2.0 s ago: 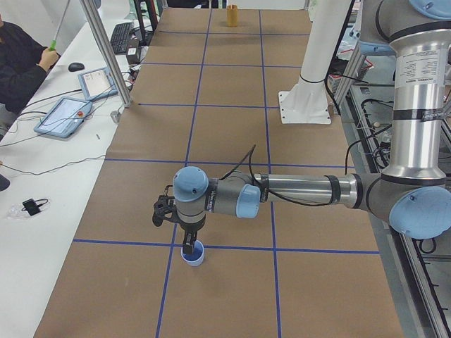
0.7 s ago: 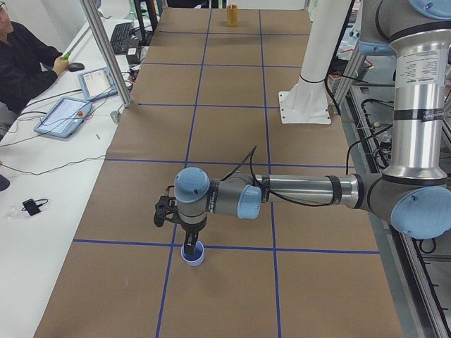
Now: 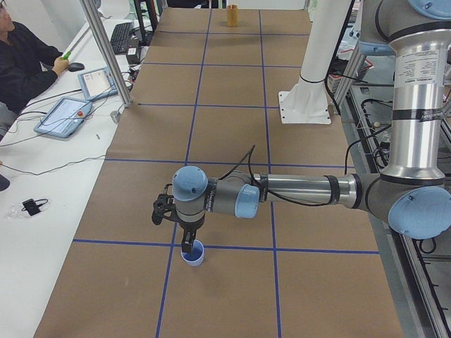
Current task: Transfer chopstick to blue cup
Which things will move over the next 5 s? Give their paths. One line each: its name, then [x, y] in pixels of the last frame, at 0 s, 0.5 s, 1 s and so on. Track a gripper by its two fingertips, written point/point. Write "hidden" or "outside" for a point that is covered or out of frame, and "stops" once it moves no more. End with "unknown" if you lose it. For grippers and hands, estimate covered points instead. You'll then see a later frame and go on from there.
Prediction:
robot's left gripper: [189, 247]/[195, 222] [187, 255]/[193, 229] [189, 273]/[194, 246] [188, 278]/[192, 251] [182, 277]/[186, 250] [180, 280]/[184, 254] [179, 272]/[184, 247] [182, 271]/[187, 246] [185, 273]/[190, 248] [190, 275]/[195, 250] [194, 272]/[197, 252]

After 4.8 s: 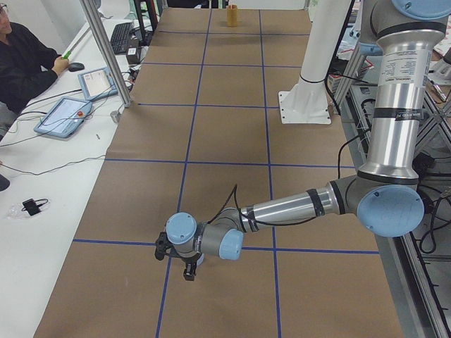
blue cup: [192, 254] [193, 248] [188, 218] [178, 171] [188, 123] [194, 108] [199, 104] [203, 99] stops
robot's left gripper: [193, 274]/[197, 250] [195, 264]/[196, 258] [191, 235]/[192, 234] [177, 181]/[177, 180] [189, 129]/[189, 128] [206, 93]/[206, 92] [211, 95]/[211, 94] [208, 100]/[207, 100] [207, 101]/[207, 100] [206, 101]/[204, 91] [202, 90]/[199, 78]

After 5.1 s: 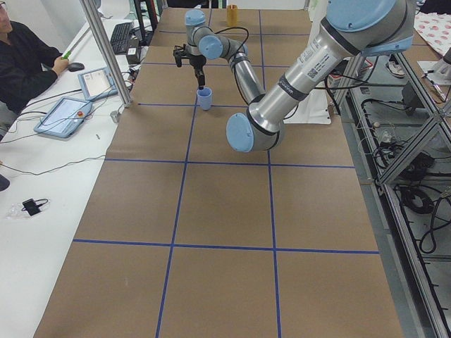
robot's left gripper: [201, 90]/[198, 78] [198, 86]/[194, 74] stops

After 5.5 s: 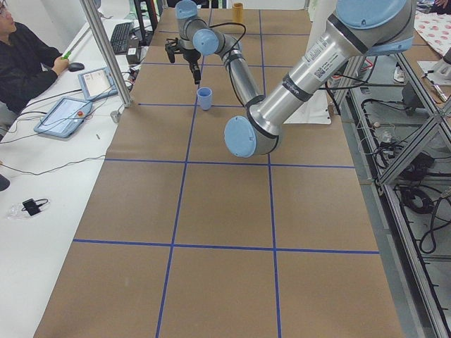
pink chopstick: [235, 2] [233, 2] [232, 1] hidden hidden hidden hidden hidden [190, 48] [193, 62] [196, 73]
robot's left gripper: [197, 85]/[193, 71] [197, 85]/[193, 72] [198, 86]/[193, 73] [198, 87]/[193, 74] [197, 87]/[192, 73] [183, 96]/[181, 81] [169, 117]/[169, 100] [167, 125]/[168, 108] [166, 135]/[168, 118] [162, 143]/[165, 125] [162, 145]/[165, 128]
robot's right gripper: outside outside outside outside outside outside outside [178, 13]/[178, 13] [183, 41]/[184, 40] [187, 55]/[187, 54] [191, 65]/[191, 64]

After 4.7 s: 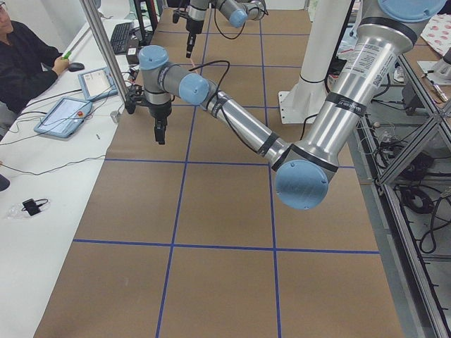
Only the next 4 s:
pink chopstick: [194, 68] [198, 75] [197, 79] [196, 83] [195, 87] stops
robot's left gripper: [162, 144]/[165, 126] [162, 146]/[165, 128] [162, 146]/[165, 129] [163, 149]/[165, 131] [165, 166]/[169, 147] [166, 192]/[173, 171] [175, 218]/[182, 196] [178, 231]/[184, 207] [181, 235]/[185, 211]
robot's right gripper: [188, 59]/[189, 58] [192, 67]/[192, 66] [193, 72]/[194, 67] [182, 48]/[186, 43] [186, 22]/[188, 15] [206, 10]/[208, 4] [218, 13]/[220, 8] stops

